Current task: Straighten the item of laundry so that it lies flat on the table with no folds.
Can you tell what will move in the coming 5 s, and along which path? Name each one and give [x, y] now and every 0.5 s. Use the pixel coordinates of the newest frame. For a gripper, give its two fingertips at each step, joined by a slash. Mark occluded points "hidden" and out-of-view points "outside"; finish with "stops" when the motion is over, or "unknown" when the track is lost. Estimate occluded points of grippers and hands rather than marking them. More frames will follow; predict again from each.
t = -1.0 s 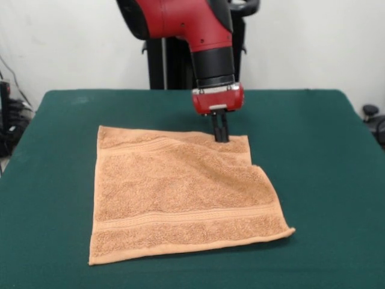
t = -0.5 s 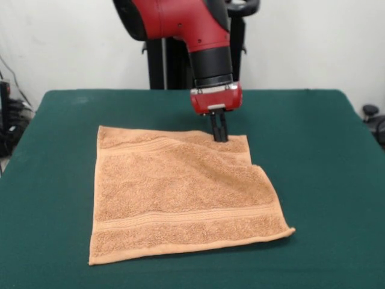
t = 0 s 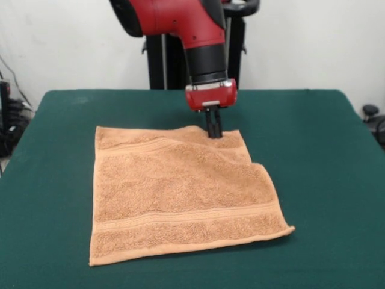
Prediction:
gripper: [218, 136]/[218, 136] [203, 109]/[203, 109] [198, 90]/[198, 90] [205, 88]/[205, 88] [205, 88]/[205, 88] [199, 91]/[199, 91] [203, 110]/[203, 110] [209, 128]/[209, 128] [208, 134]/[208, 134] [215, 148]/[215, 148] [215, 149]/[215, 149]

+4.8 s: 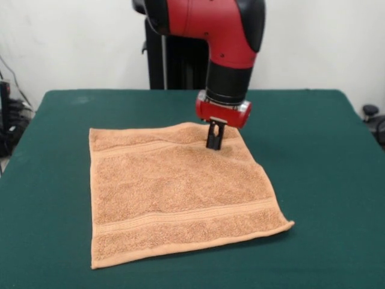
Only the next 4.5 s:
orange towel: [176, 188] [176, 188] [177, 188] [178, 188] [181, 185] [184, 181] stops
gripper: [215, 149]/[215, 149] [215, 149]/[215, 149] [215, 148]/[215, 148] [218, 147]/[218, 147] [226, 137]/[226, 137] [234, 131]/[234, 131] [230, 131]/[230, 131] [197, 122]/[197, 122] [178, 124]/[178, 124] [174, 132]/[174, 132]

